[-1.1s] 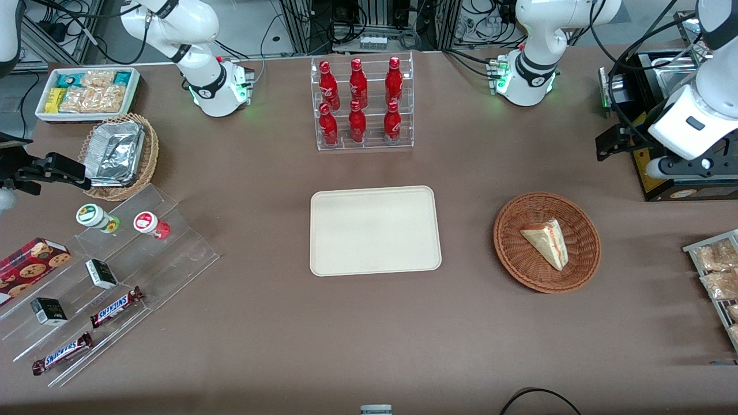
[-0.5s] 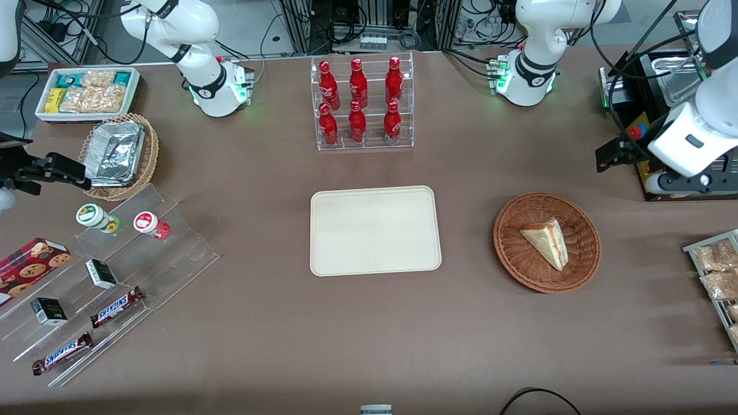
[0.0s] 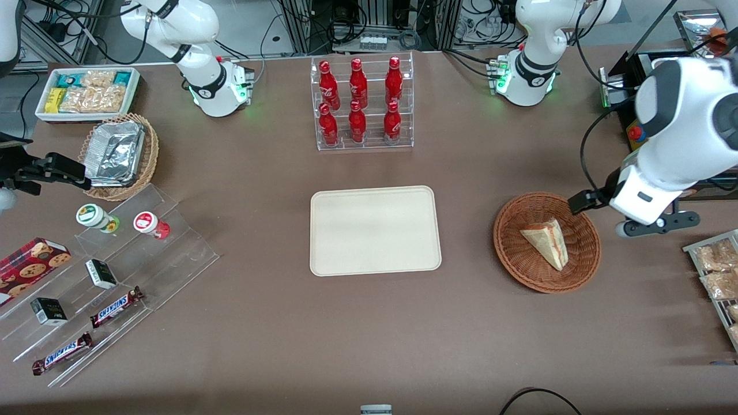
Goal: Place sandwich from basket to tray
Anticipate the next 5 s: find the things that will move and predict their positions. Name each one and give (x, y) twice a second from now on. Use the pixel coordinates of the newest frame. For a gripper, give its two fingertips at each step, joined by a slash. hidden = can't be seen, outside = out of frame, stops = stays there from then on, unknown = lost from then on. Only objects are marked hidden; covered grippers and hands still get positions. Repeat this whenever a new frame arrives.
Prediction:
triangular sandwich: (547, 242) (547, 242) (547, 242) (547, 242) (547, 238) (549, 227) (551, 217) (501, 217) (439, 221) (393, 226) (379, 227)
gripper: (575, 211)/(614, 203) (554, 226)/(585, 212) (543, 232)/(570, 216) (536, 239)/(561, 224) (539, 239)/(553, 230) (550, 232)/(557, 228) (556, 206)/(562, 203) (491, 197)/(498, 195) (429, 201)/(436, 200) (385, 209)/(391, 209) (372, 214)/(378, 213)

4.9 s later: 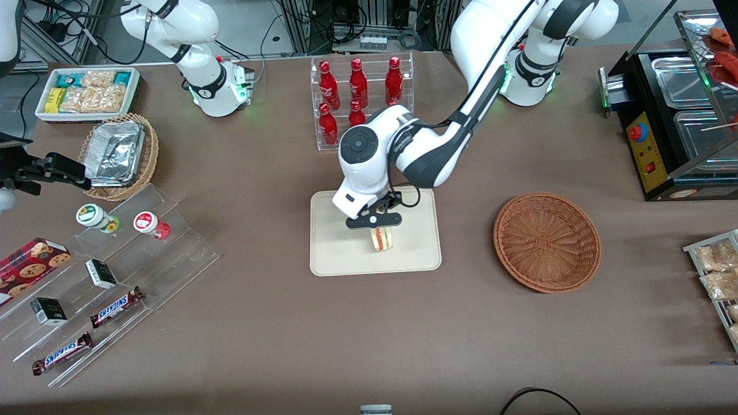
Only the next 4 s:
gripper: (376, 212)/(381, 212) (371, 213)/(376, 212) (371, 211)/(379, 210) (367, 208)/(398, 204) (410, 205)/(447, 193) (466, 193)/(507, 180) (529, 173)/(574, 162) (585, 150)/(633, 143) (603, 136)/(651, 129)

